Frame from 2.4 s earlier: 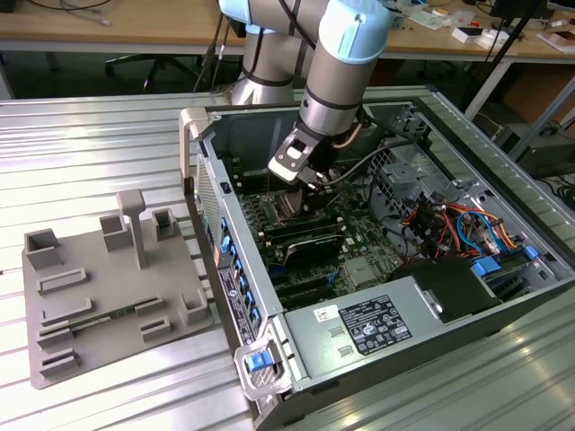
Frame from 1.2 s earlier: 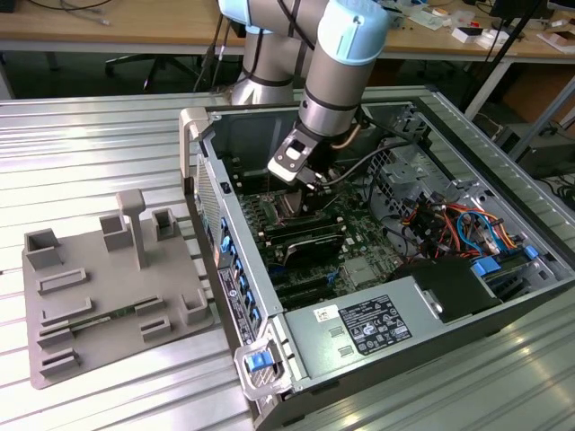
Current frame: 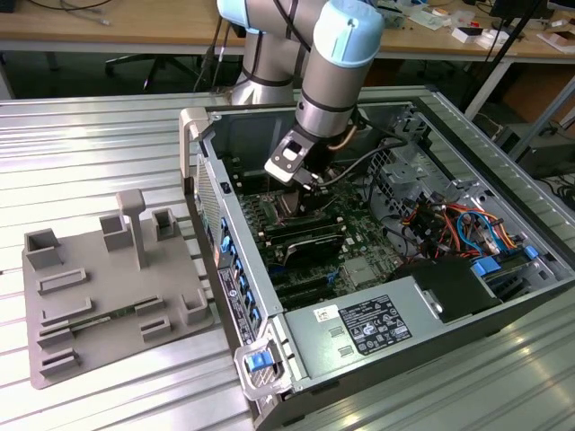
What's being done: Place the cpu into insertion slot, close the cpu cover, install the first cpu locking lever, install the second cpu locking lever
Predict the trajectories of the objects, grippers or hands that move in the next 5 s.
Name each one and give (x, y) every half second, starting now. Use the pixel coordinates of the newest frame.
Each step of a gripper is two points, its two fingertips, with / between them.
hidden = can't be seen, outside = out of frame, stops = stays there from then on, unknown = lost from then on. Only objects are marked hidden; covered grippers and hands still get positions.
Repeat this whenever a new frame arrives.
gripper: (302, 210)/(292, 192) (302, 211)/(291, 192) (301, 211)/(291, 193) (301, 211)/(291, 193) (301, 211)/(291, 193) (301, 211)/(291, 193) (302, 212)/(291, 191) (303, 210)/(291, 189) (304, 208)/(292, 187) (303, 205)/(294, 188) (301, 196)/(300, 194)

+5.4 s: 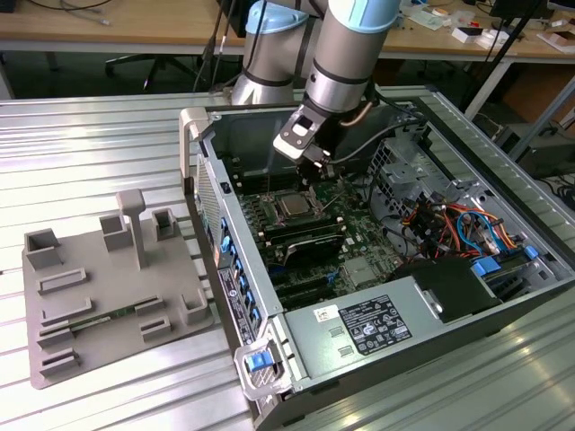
gripper: (303, 185)/(303, 185) (304, 183)/(304, 183) (304, 183)/(304, 183) (304, 183)/(304, 183) (305, 183)/(305, 182) (311, 180)/(311, 180) (327, 173)/(327, 173) (336, 170)/(336, 170) (344, 169)/(344, 169) (349, 168)/(349, 168) (349, 171)/(349, 171)

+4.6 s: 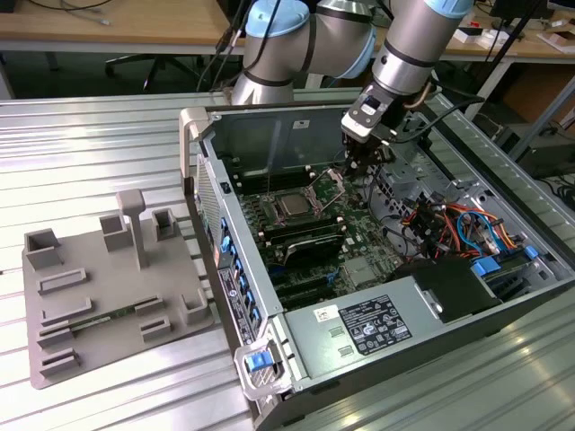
metal CPU cover frame: (326, 189) (326, 189) (325, 188) (323, 188) (320, 187) (314, 190) (303, 197) (294, 203) stops
gripper: (349, 169)/(349, 168) (349, 171)/(348, 171) (347, 172)/(346, 171) (340, 172)/(340, 172) (336, 173)/(336, 173) (331, 173)/(331, 173) (326, 174)/(326, 174) (323, 175)/(323, 174) (318, 176)/(318, 176) (313, 180)/(312, 180) (310, 184)/(310, 184)

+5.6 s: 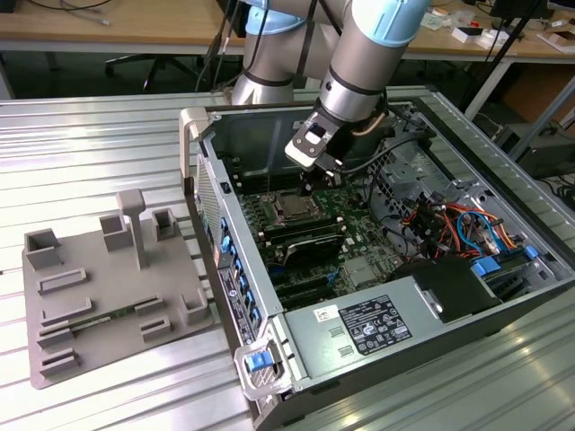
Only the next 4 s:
gripper: (306, 190)/(306, 190) (299, 195)/(299, 195) (293, 198)/(293, 198) (291, 201)/(290, 201) (289, 204)/(289, 203) (288, 205)/(288, 205) (288, 204)/(288, 204) (291, 202)/(291, 201) (297, 199)/(297, 199)

